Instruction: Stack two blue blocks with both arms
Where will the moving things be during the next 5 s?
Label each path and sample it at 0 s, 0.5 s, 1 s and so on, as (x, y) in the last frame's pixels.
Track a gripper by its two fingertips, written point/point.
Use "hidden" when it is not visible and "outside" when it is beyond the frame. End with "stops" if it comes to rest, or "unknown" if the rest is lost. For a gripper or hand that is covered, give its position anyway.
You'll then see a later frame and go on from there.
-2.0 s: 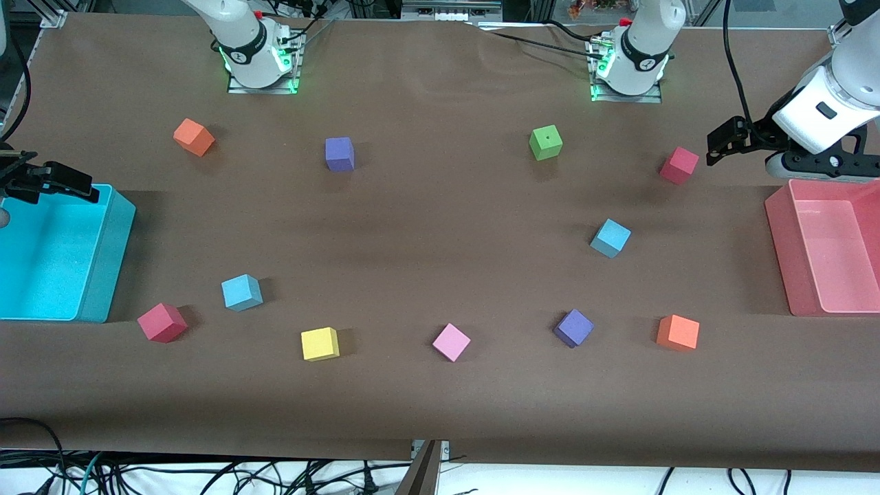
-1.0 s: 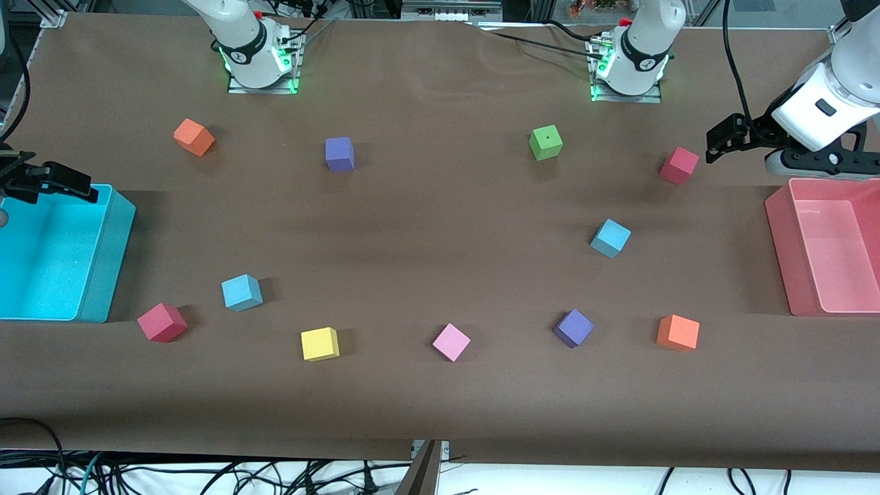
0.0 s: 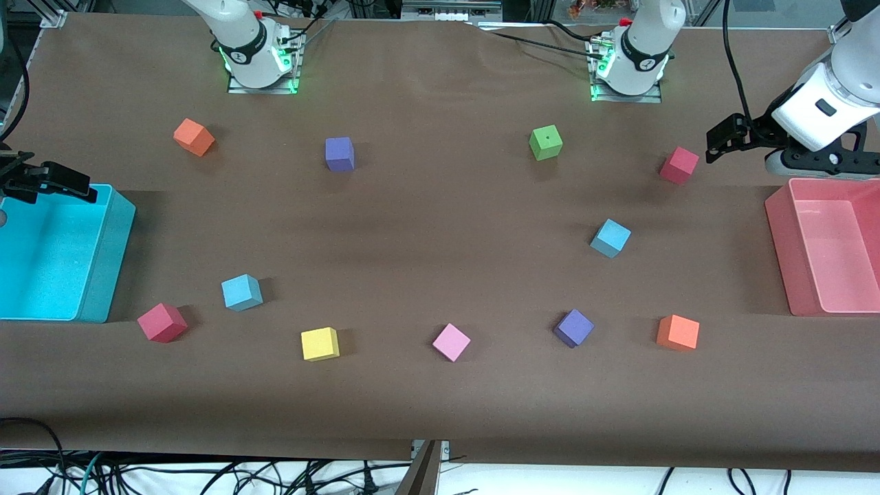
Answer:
robot's right gripper: (38, 198)/(93, 198) (38, 198)/(93, 198) (38, 198)/(92, 198) (38, 198)/(93, 198) (38, 199)/(93, 198) (41, 206)/(95, 206) (112, 260)/(159, 257) (188, 297)/(229, 287) (210, 298)/(247, 283) (222, 299)/(257, 284) (233, 300)/(256, 291)

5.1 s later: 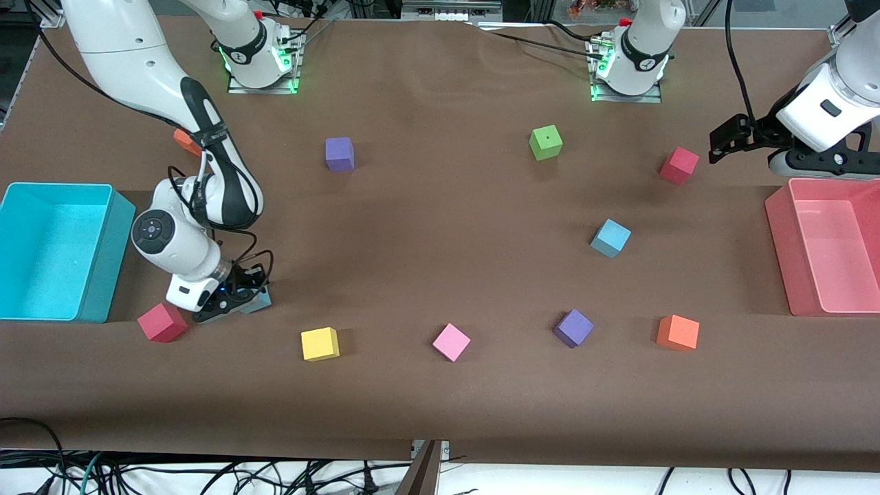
light blue block: (252, 296) (329, 273) (397, 253) hidden hidden (466, 227) stops
robot's left gripper: (712, 158)/(767, 162) (713, 158)/(767, 162) (714, 159)/(769, 162) (715, 159)/(769, 162) (715, 159)/(769, 163) (714, 155)/(767, 158) (708, 166)/(760, 168) (681, 184)/(728, 191) (639, 226)/(680, 235) (601, 232)/(636, 246) (596, 229)/(628, 244)
robot's right gripper: (237, 300)/(260, 291) (296, 287)/(321, 281) (393, 247)/(417, 247) (448, 230)/(471, 231) (455, 226)/(478, 227) (448, 230)/(484, 229) (416, 248)/(455, 235) (372, 281)/(400, 249) (366, 285)/(378, 246) (390, 281)/(395, 244) (406, 275)/(408, 238)

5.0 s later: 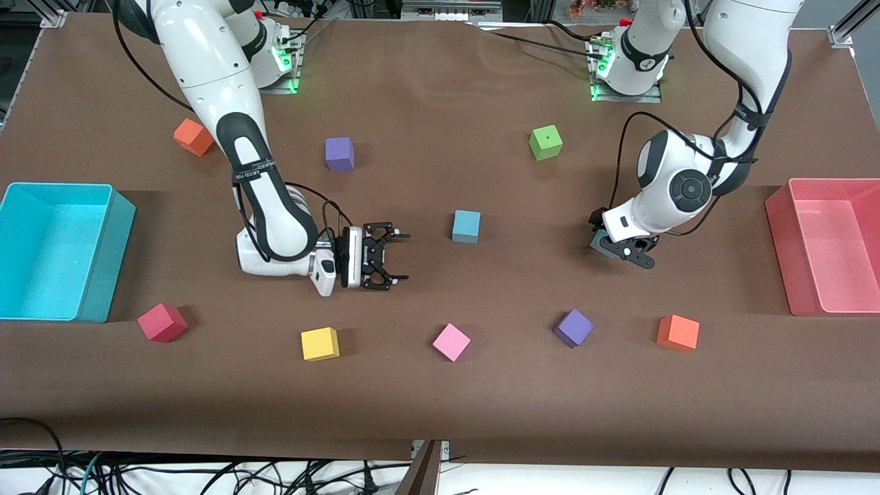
light blue block: (610, 238) (610, 238) (604, 241) hidden hidden hidden hidden hidden (465, 219) stops
robot's left gripper: (596, 229)/(628, 244) (597, 232)/(620, 243) (593, 234)/(615, 245) (548, 222)/(573, 233) (498, 215)/(523, 224) (467, 217)/(491, 224) (453, 213)/(475, 220) (449, 213)/(480, 221) (449, 201)/(487, 208) (491, 174)/(536, 178) (619, 176)/(672, 170)
robot's right gripper: (406, 275)/(408, 238) (425, 266)/(425, 230) (437, 259)/(437, 224) (445, 255)/(445, 220) (446, 254)/(446, 219) (447, 254)/(447, 219) (447, 254)/(447, 219) (447, 254)/(447, 219) (448, 254)/(448, 219) (447, 258)/(446, 222) (421, 264)/(420, 227)

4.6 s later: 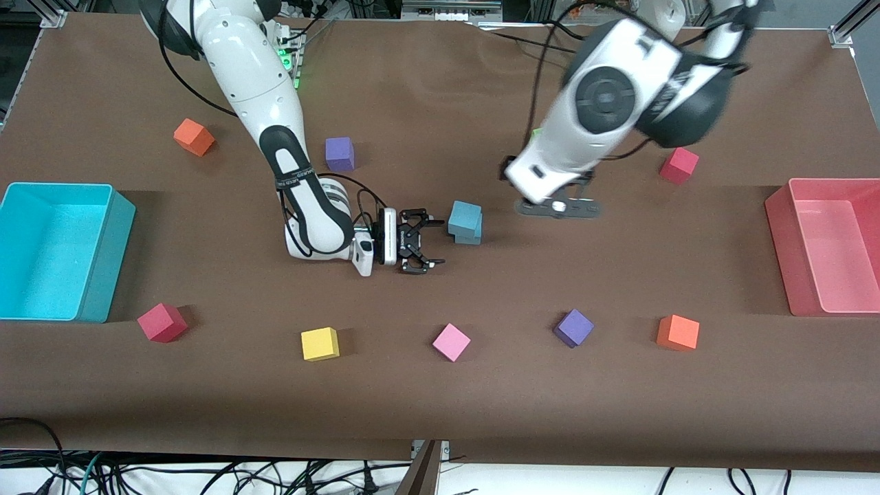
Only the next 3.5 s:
robot's left gripper: (513, 180)/(560, 182) (650, 172)/(704, 166) (708, 168)/(760, 169) (712, 166)/(765, 167) (720, 175)/(773, 175) (723, 177)/(777, 178) (731, 173)/(786, 174) (731, 173)/(786, 174)
robot's right gripper: (444, 259)/(443, 223) (411, 264)/(410, 225) (348, 261)/(354, 221) (283, 276)/(310, 243) (201, 305)/(240, 276) (48, 288)/(104, 264) (18, 210)/(75, 199) (52, 191)/(105, 181)

